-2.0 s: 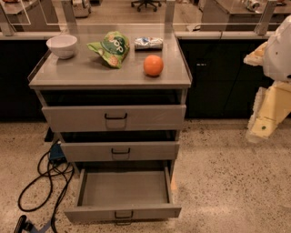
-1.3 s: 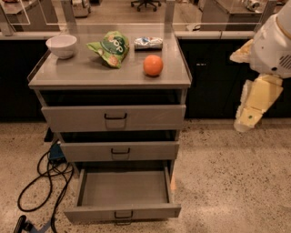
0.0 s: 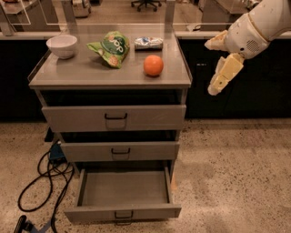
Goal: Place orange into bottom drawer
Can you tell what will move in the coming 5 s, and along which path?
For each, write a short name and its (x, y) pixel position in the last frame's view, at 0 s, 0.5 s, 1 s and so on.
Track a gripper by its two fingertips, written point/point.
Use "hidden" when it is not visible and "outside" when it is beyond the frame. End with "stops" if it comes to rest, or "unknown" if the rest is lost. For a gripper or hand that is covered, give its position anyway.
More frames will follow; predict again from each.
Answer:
robot gripper: (212, 92)/(206, 45) (201, 85)/(198, 42) (183, 85)/(182, 54) (177, 84)/(176, 53) (165, 78)/(168, 44) (162, 79)/(165, 45) (151, 81)/(156, 48) (150, 80)/(155, 50) (148, 75)/(151, 56) (148, 75)/(151, 56) (152, 70)/(153, 51)

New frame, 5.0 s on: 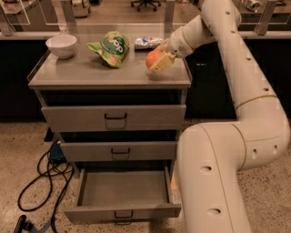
orange: (156, 61) (168, 51) (181, 41) (190, 34) (190, 37) (189, 43) (182, 53) (177, 63) (160, 95) (144, 134) (139, 150)
robot gripper: (152, 70)/(153, 51) (164, 63)/(165, 41) (177, 55)/(177, 30) (184, 50)/(185, 22) (183, 53)/(185, 23) (181, 61)/(182, 26) (173, 74)/(173, 32) (168, 84)/(169, 42) (151, 115)/(154, 74) (134, 150)/(141, 117) (129, 163)/(137, 134)

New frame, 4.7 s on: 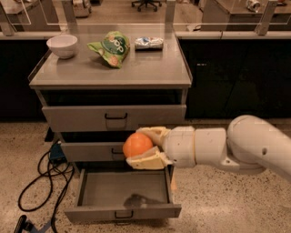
orange: (138, 147) (139, 152) (151, 149) (177, 140) (178, 150) (166, 169) (155, 183) (148, 192) (148, 191) (147, 188) (146, 187)
robot gripper: (128, 161)/(137, 132) (129, 165)/(138, 136) (141, 160)/(150, 136) (167, 148)/(176, 129) (169, 157)/(177, 140) (159, 176)/(166, 160) (148, 191)/(155, 175) (141, 199)/(148, 183) (141, 197)/(148, 182) (140, 193)/(148, 180) (139, 192)/(147, 180)

